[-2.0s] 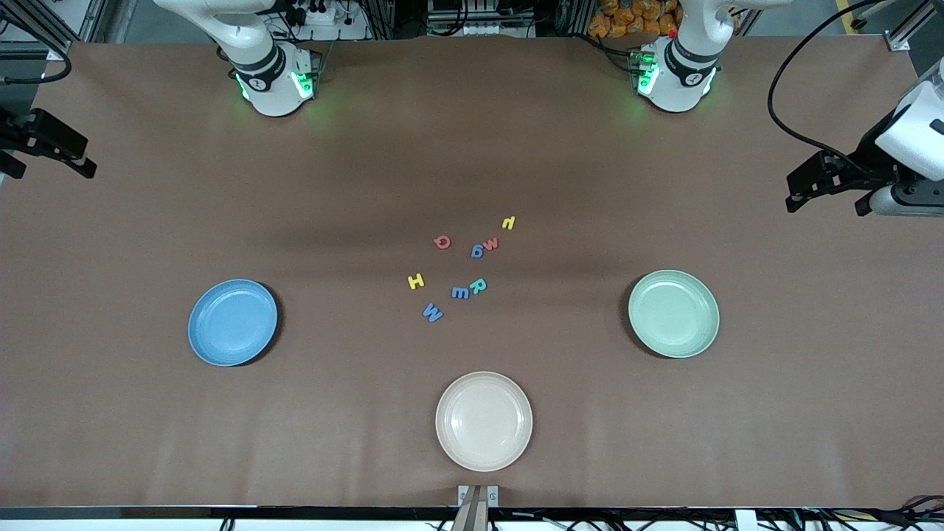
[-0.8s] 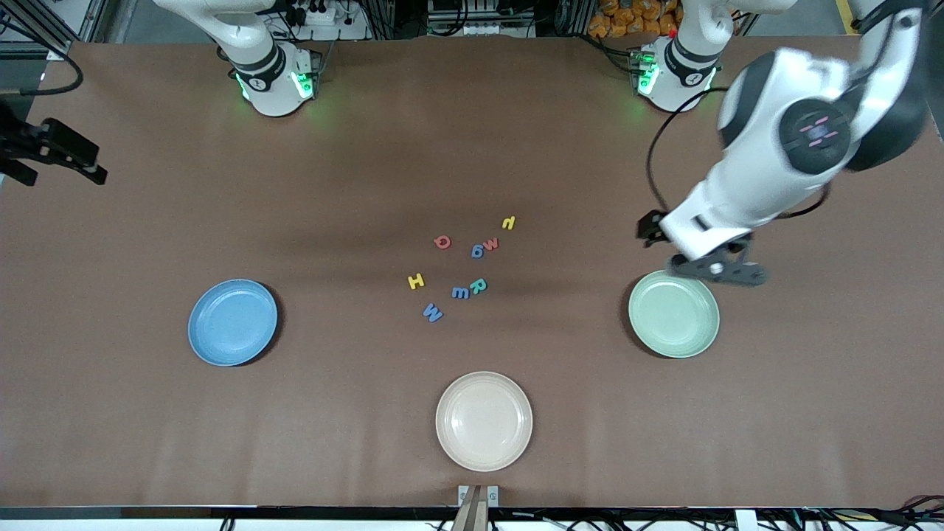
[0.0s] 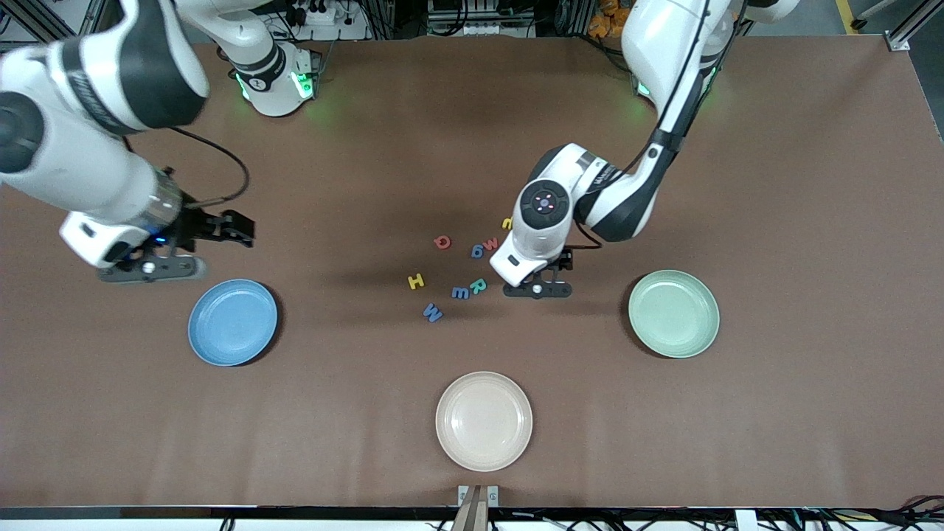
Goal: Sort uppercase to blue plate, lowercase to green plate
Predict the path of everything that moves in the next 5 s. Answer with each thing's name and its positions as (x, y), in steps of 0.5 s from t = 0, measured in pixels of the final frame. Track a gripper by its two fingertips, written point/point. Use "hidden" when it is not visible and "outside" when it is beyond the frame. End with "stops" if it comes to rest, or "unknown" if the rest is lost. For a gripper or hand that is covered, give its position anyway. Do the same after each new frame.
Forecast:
robot's left gripper: (511, 270)/(552, 270) (475, 236)/(513, 236) (470, 225)/(506, 230) (473, 214)/(509, 220) (483, 208)/(517, 217) (486, 213)/(519, 227) (484, 205)/(514, 223) (492, 205)/(520, 224) (499, 212)/(523, 228) stops
robot's right gripper: (197, 246)/(250, 242) (251, 259)/(300, 256) (279, 267)/(326, 268) stops

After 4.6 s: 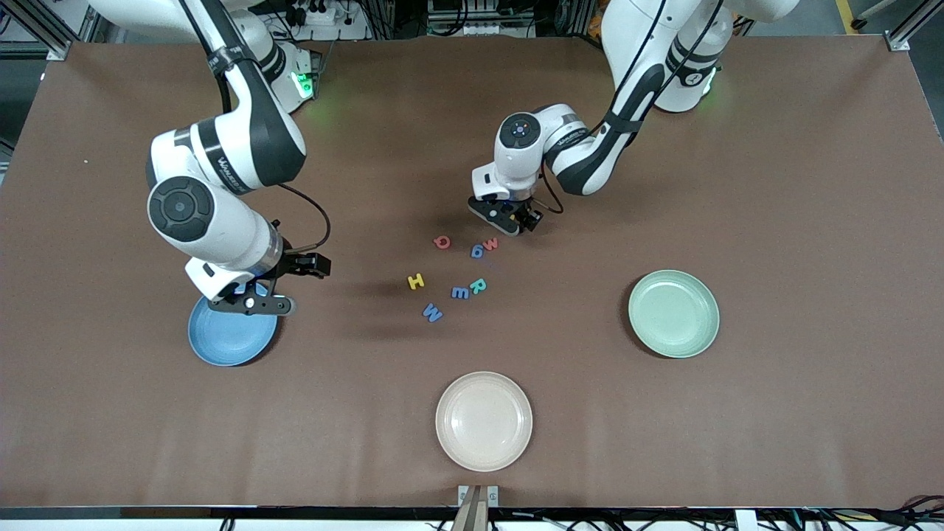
robot's left gripper: (501, 216)/(522, 229) (502, 219)/(518, 229) (501, 222)/(516, 232) (501, 222)/(517, 232) (502, 222)/(517, 231) (502, 222)/(515, 229) (503, 223)/(512, 228) (515, 232)/(525, 237) (573, 255)/(584, 260) (680, 287)/(692, 293) (677, 298)/(689, 305)
robot's right gripper: (274, 271)/(320, 273) (273, 271)/(320, 273) (273, 271)/(320, 273) (262, 273)/(309, 277) (258, 276)/(305, 280) (253, 282)/(300, 285) (200, 293)/(245, 301) (185, 296)/(230, 306) (196, 297)/(242, 305) (305, 298)/(350, 295) (374, 302)/(414, 294)

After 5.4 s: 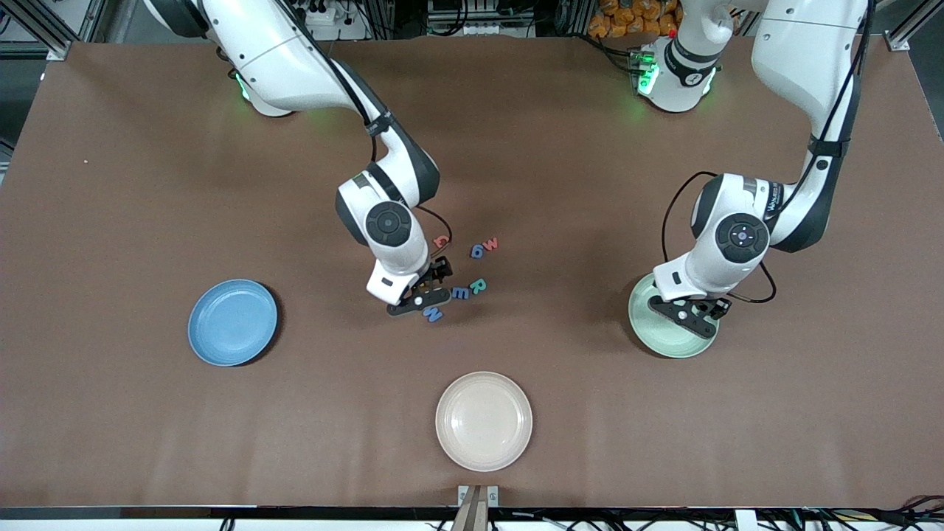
robot's left gripper: (665, 297)/(697, 313) (636, 303)/(675, 318) (580, 302)/(620, 310) (544, 298)/(584, 306) (514, 284)/(553, 297) (469, 257)/(506, 273) (465, 242)/(496, 264) (468, 229)/(491, 256) (479, 229)/(497, 257) stops
robot's right gripper: (401, 289)/(438, 278) (401, 284)/(437, 273) (401, 285)/(433, 276) (408, 282)/(420, 278) (372, 296)/(386, 293) (280, 323)/(294, 323) (196, 327)/(212, 326) (176, 327)/(215, 326) (185, 327)/(224, 326) (197, 328)/(236, 326) (197, 327)/(237, 325)

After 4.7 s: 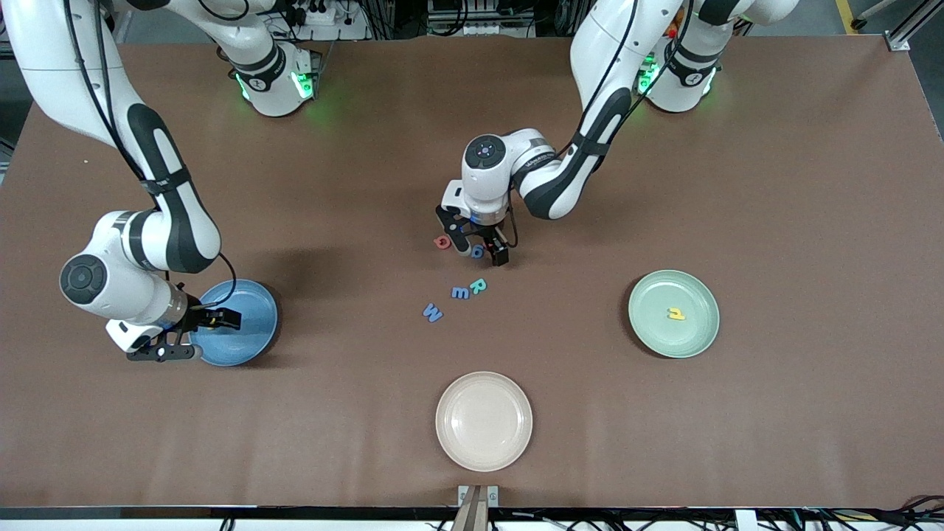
robot's right gripper: (197, 327)/(236, 326) (198, 326)/(237, 324) (197, 326)/(236, 325) (196, 327)/(236, 326) (196, 327)/(236, 326) (196, 329)/(236, 327) (197, 329)/(236, 327) (198, 329)/(237, 327) (199, 329)/(239, 327) (222, 327)/(261, 328) (268, 324)/(305, 334)

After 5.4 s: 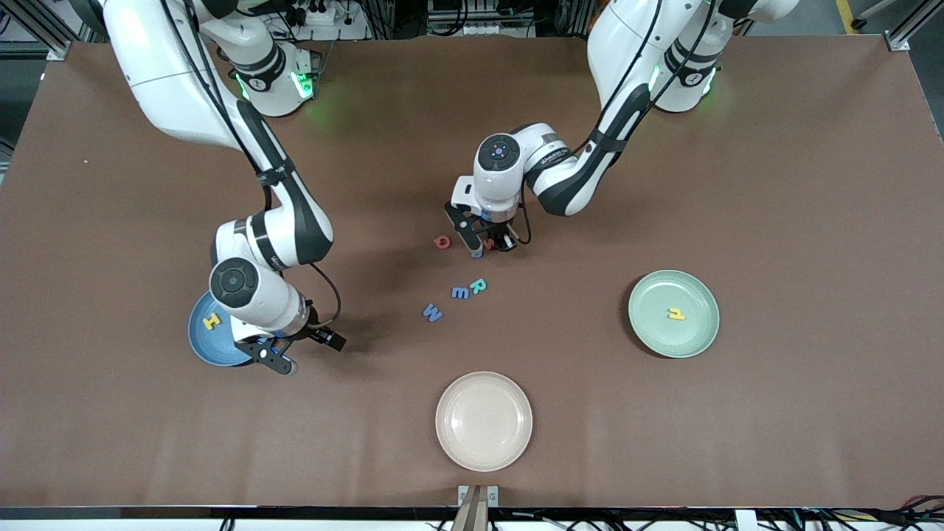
red lowercase w: (491, 245) (506, 245) hidden hidden hidden hidden hidden hidden (649, 299) stops
robot's left gripper: (491, 239)/(497, 247) (510, 240)/(517, 249) (602, 284)/(609, 294) (658, 292)/(664, 303) (655, 285)/(669, 316) (661, 297)/(679, 335) (667, 303)/(686, 343) (612, 295)/(643, 326) (565, 288)/(605, 303) (487, 266)/(525, 275) (464, 250)/(499, 260)
robot's right gripper: (303, 325)/(336, 343) (321, 322)/(351, 344) (375, 313)/(402, 339) (406, 303)/(434, 328) (411, 304)/(437, 331) (418, 301)/(444, 328) (428, 310)/(439, 321) (420, 319)/(431, 330) (333, 337)/(347, 347) (256, 327)/(272, 334) (218, 323)/(238, 329)

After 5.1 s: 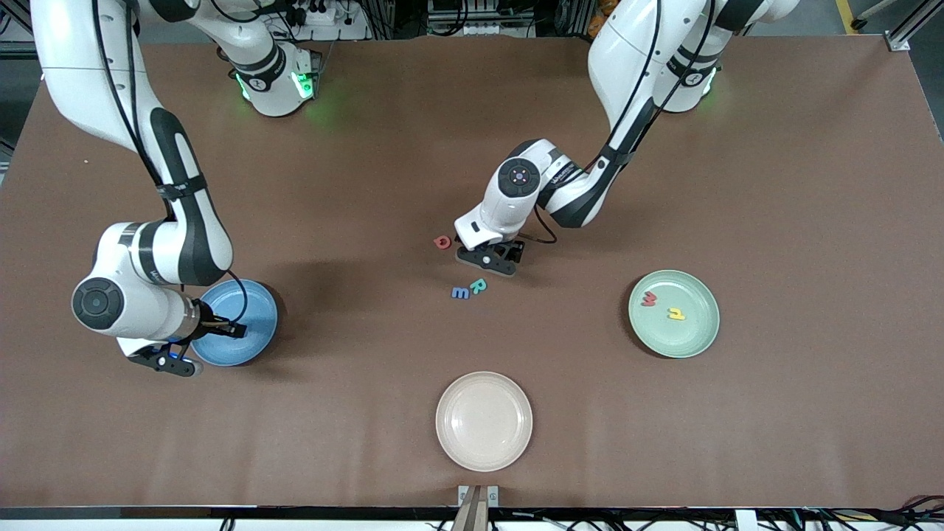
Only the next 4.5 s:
robot's right gripper: (214, 322)/(239, 329) (207, 320)/(245, 331) (211, 320)/(250, 330) (220, 320)/(259, 329) (229, 320)/(268, 327) (226, 317)/(267, 325) (229, 317)/(269, 324) (235, 316)/(275, 323) (236, 316)/(276, 323) (247, 315)/(287, 322)

